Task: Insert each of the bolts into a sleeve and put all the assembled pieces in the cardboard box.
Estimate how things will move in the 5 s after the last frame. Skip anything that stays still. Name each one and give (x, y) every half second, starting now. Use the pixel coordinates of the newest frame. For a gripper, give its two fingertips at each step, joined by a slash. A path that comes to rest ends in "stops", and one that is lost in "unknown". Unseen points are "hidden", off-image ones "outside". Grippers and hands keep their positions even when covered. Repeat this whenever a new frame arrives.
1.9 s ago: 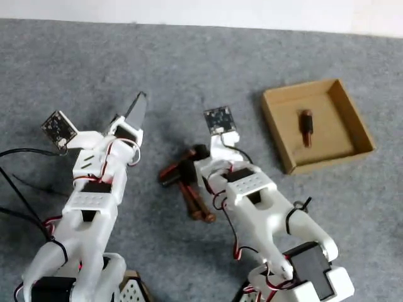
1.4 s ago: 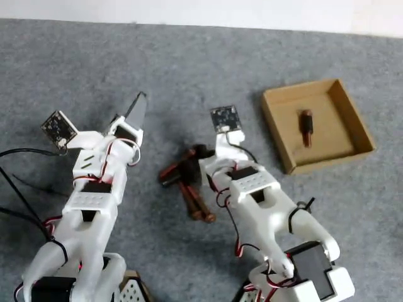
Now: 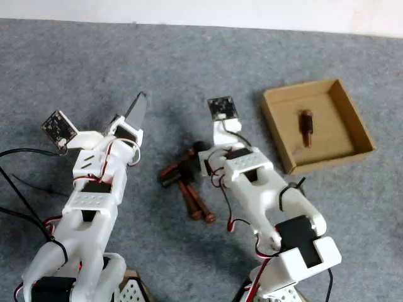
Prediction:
black sleeve: hidden hidden (222, 153) (223, 150) (229, 148) (237, 146) (243, 146) stops
left gripper: (118, 116)/(143, 93) (118, 116)/(143, 93) (118, 116)/(143, 93) (123, 116)/(151, 95) (153, 130)/(189, 123) (170, 147)/(205, 143) (174, 156)/(202, 159) (176, 158)/(200, 167) (178, 157)/(202, 169) (178, 157)/(199, 169) (179, 157)/(194, 168)
right gripper: (217, 170)/(236, 164) (222, 169)/(233, 165) (218, 158)/(229, 154) (217, 151)/(230, 149) (222, 148)/(236, 146) (230, 146)/(243, 144) (236, 146)/(250, 145) stops

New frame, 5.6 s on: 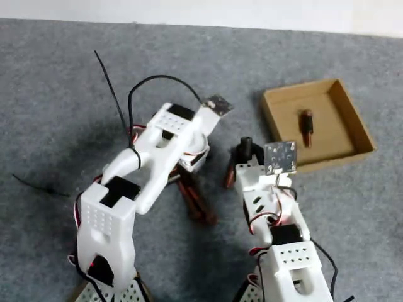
copper bolt: hidden hidden hidden hidden (158, 135) (154, 132) (146, 128) (137, 126) (140, 128) (151, 131) (163, 135)
black sleeve: (246, 147) (244, 147) (243, 147) (233, 154) (225, 156) (221, 157) (219, 158) (223, 157) (220, 158) (212, 161) (204, 164)
black sleeve: (170, 179) (167, 182) (164, 185) (164, 185) (164, 185) (164, 185) (164, 185) (164, 185) hidden hidden hidden
left gripper: (179, 157)/(188, 167) (178, 158)/(186, 166) (176, 159)/(184, 165) (166, 144)/(175, 147) (158, 136)/(166, 138) (151, 130)/(160, 130) (143, 124)/(155, 121) (132, 122)/(146, 117) (134, 125)/(150, 120) (147, 129)/(163, 124) (159, 133)/(176, 128)
right gripper: (239, 147)/(253, 145) (237, 147)/(251, 146) (236, 147)/(250, 146) (226, 154)/(240, 151) (218, 158)/(232, 154) (215, 159)/(228, 155) (213, 160)/(226, 156) (216, 159)/(230, 155) (213, 159)/(227, 154) (205, 161)/(218, 155) (196, 163)/(210, 155)

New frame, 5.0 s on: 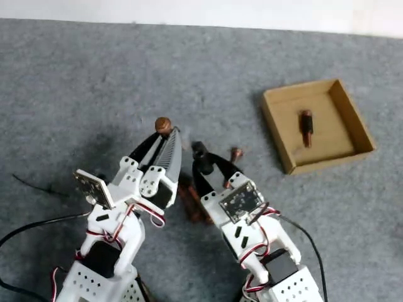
copper bolt: (163, 135) (171, 138) (178, 142) (178, 146) (178, 150) (176, 153) (176, 153) (176, 153) (176, 153) (179, 153) (181, 152)
left gripper: (159, 133)/(176, 128) (166, 136)/(184, 132) (173, 139)/(191, 137) (174, 143)/(191, 141) (174, 148)/(191, 145) (172, 150)/(189, 146) (171, 150)/(189, 146) (171, 150)/(189, 146) (171, 150)/(189, 146) (173, 150)/(190, 147) (176, 151)/(191, 147)

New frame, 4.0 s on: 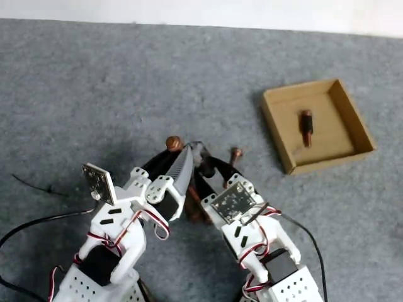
copper bolt: (176, 153) (179, 153) (181, 152) (190, 157) (201, 165) (208, 167) (214, 163) (228, 157) (241, 156) (251, 156) (256, 156)
black sleeve: (205, 166) (205, 166) (204, 167) (203, 167) (203, 167) (205, 166) (213, 162) (227, 157) (241, 155) (251, 156) (256, 156)
left gripper: (171, 150)/(189, 146) (173, 150)/(190, 147) (176, 151)/(191, 147) (182, 156)/(197, 152) (187, 160)/(216, 161) (171, 151)/(209, 146) (155, 144)/(192, 134) (151, 145)/(165, 142) (136, 152)/(142, 151) (130, 169)/(135, 168) (127, 173)/(132, 172)
right gripper: (198, 165)/(211, 158) (197, 166)/(210, 159) (196, 167)/(210, 159) (195, 169)/(209, 161) (196, 169)/(209, 161) (198, 166)/(211, 158) (205, 162)/(219, 154) (219, 156)/(233, 150) (233, 154)/(248, 149) (244, 154)/(259, 151) (249, 154)/(264, 152)

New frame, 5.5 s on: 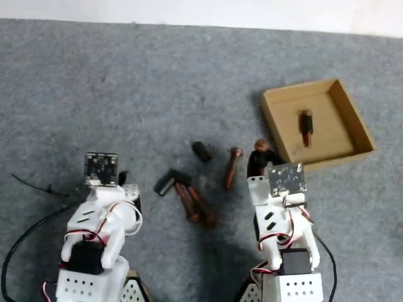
copper bolt: (259, 157) (279, 148) (284, 133) (291, 124) (293, 130) hidden hidden (292, 133) stops
black sleeve: (259, 157) (279, 148) (284, 132) (292, 121) hidden hidden hidden (291, 130) stops
left gripper: (124, 173)/(128, 172) (117, 169)/(122, 168) (115, 167)/(120, 166) (115, 166)/(120, 165) (115, 165)/(120, 164) (115, 163)/(120, 162) stops
right gripper: (253, 154)/(268, 152) (272, 144)/(287, 144) (277, 130)/(293, 129) (285, 121)/(300, 121) (287, 123)/(308, 124) (270, 128)/(293, 126) (223, 157)/(245, 149) (185, 180)/(204, 168) (176, 183)/(191, 171) (178, 181)/(188, 172) (190, 173)/(200, 165)

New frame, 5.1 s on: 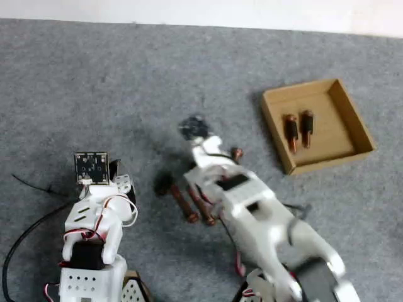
black sleeve: hidden (229, 167) (251, 160) (269, 161) (268, 172) stops
right gripper: (193, 171)/(203, 164) (222, 167)/(236, 163) (244, 160)/(259, 158) (262, 160)/(277, 159) (260, 171)/(275, 170) stops

